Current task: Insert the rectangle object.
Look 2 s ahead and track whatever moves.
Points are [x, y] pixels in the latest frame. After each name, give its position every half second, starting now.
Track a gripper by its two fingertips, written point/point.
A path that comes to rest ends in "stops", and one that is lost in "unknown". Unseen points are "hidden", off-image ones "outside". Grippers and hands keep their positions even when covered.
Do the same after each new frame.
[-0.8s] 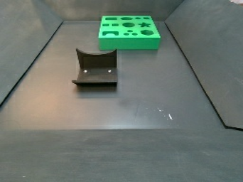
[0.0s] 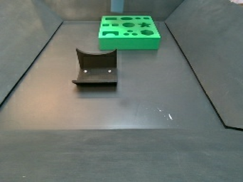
blue rectangular block: [117, 1] [114, 4] [110, 8] [110, 8] [113, 11]
robot gripper: outside outside [103, 2]/[117, 3] [104, 2]/[118, 3] [107, 9]/[120, 9]

